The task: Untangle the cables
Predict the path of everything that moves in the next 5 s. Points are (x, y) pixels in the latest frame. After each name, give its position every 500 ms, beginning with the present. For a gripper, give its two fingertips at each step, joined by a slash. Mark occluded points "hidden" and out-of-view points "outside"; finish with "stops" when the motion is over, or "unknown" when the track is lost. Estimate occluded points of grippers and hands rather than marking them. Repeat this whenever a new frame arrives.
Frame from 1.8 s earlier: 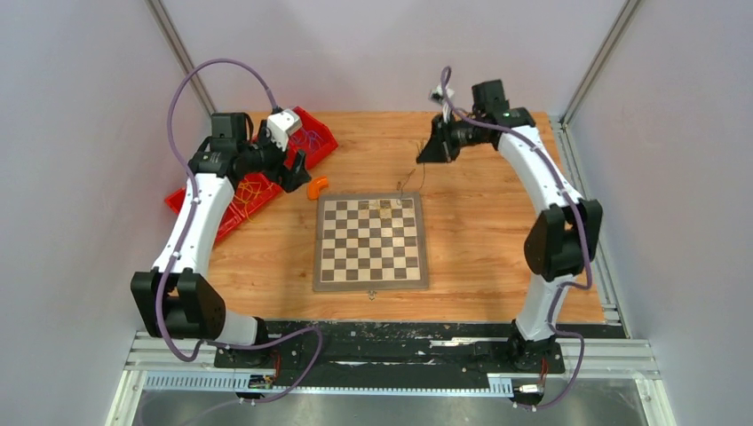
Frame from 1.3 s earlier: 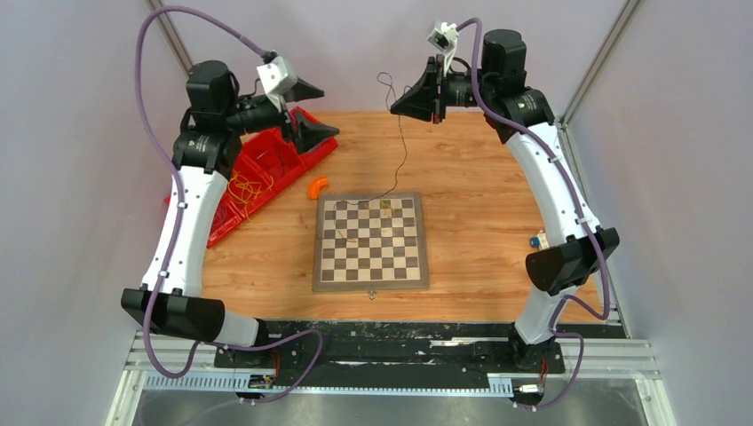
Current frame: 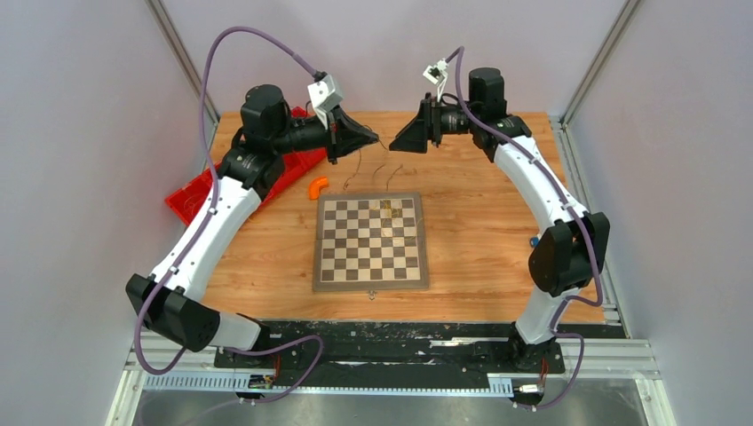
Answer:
thin dark brown cable: (372, 166) (360, 150) (358, 137) (354, 138) (361, 134) (350, 141) (284, 130) (256, 120) (264, 136) (271, 157) (272, 159)
robot's left gripper: (378, 136)/(378, 136) (376, 123)/(376, 123) (383, 107)/(383, 107) (375, 100)/(375, 100) (338, 153)/(338, 153) (339, 158)/(339, 158) (294, 110)/(294, 110) (264, 113)/(264, 113) (269, 131)/(269, 131) (260, 146)/(273, 143) (228, 124)/(257, 127)
robot's right gripper: (391, 145)/(398, 136) (383, 139)/(395, 102) (359, 159)/(372, 123) (357, 136)/(358, 134) (368, 119)/(369, 118) (365, 122)/(365, 120) (368, 162)/(378, 142) (378, 171)/(389, 151) (385, 169)/(398, 150) (388, 171)/(401, 152) (392, 181)/(404, 162)

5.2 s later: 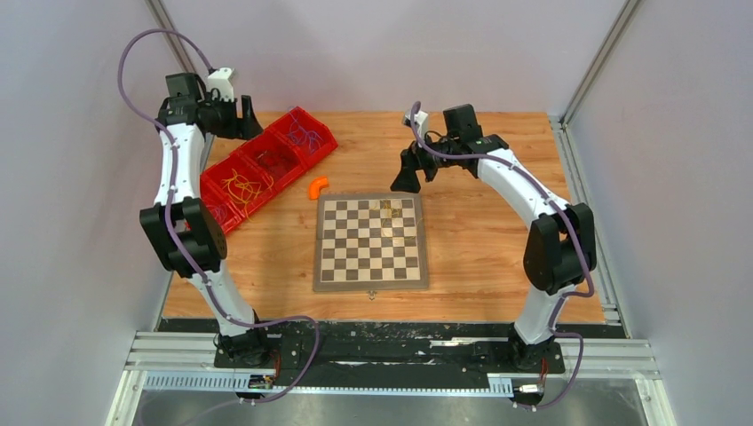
thin yellow cable: (387, 209) (387, 209) (387, 211) (372, 198) (350, 194) (300, 192) (213, 191) (201, 187) (219, 181) (235, 184) (239, 186)
robot's left gripper: (241, 128)/(263, 130) (293, 153)/(311, 168) (289, 155)/(309, 170) (335, 161)/(347, 189) (354, 179)/(356, 184) (314, 176)/(314, 176) (202, 170)/(202, 170) (197, 166)/(197, 166) (211, 158)/(211, 158) (222, 174)/(237, 172) (196, 172)/(224, 167)
robot's right gripper: (392, 187)/(404, 170) (381, 215)/(392, 197) (387, 213)/(387, 212) (356, 174)/(356, 173) (346, 180)/(346, 179) (363, 170)/(365, 153) (387, 177)/(396, 159) (398, 178)/(409, 160) (401, 179)/(413, 161) stops

